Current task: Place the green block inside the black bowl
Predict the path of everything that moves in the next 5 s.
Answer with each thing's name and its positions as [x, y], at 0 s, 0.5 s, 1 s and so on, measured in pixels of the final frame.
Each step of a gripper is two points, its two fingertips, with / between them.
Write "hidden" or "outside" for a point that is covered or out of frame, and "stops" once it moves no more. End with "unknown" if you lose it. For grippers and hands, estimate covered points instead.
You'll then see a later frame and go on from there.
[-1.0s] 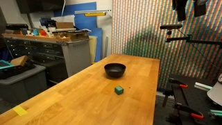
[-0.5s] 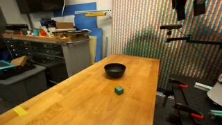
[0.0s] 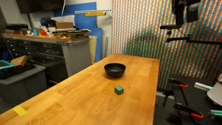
green block: [119, 90] [119, 90] [119, 90] [119, 90] [119, 90] [119, 90] [119, 90] [119, 90] [120, 90] [121, 90] [118, 85]
gripper: [179, 25]/[190, 23] [166, 38]/[161, 38] [145, 51]/[132, 53] [137, 62]/[124, 66] [133, 70]/[120, 76] [128, 75]/[116, 81] [127, 81]/[115, 87] [126, 84]/[114, 90] [126, 87]/[116, 93] [124, 90]/[119, 93] [121, 87]/[116, 90]

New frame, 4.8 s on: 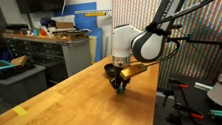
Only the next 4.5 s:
green block: [120, 90] [115, 78] [115, 64] [115, 56] [115, 61] [115, 66] [115, 69] hidden hidden hidden
gripper: [123, 90]/[118, 93] [118, 79]/[113, 81] [117, 64]/[111, 65] [118, 58]/[113, 58] [118, 62]/[113, 62] [118, 68]/[113, 68] [117, 71]/[110, 71] [116, 64]/[106, 65] [118, 52]/[107, 52] [120, 47]/[110, 48]

